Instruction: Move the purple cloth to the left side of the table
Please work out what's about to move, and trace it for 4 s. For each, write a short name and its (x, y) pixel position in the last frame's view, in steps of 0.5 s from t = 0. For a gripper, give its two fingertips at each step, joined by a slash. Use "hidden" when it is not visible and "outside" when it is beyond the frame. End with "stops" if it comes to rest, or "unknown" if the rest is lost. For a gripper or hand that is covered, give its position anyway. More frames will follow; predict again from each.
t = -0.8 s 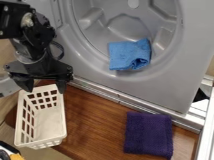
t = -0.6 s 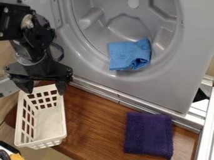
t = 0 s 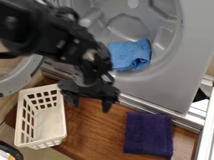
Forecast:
purple cloth: (149, 135) (149, 135) (149, 135) (148, 135) (134, 130) (116, 124) (105, 122) (94, 121) (88, 120)
white plastic basket: (41, 116) (41, 116) (41, 116) (41, 116) (41, 116) (41, 116) (39, 117) (36, 118) (35, 118)
black robot gripper: (75, 107)/(105, 112) (113, 127)/(141, 136) (125, 134)/(151, 143) (133, 140)/(158, 149) (119, 136)/(144, 143) (102, 130)/(127, 134) (94, 124)/(120, 128) (85, 118)/(113, 121) (80, 114)/(109, 117)

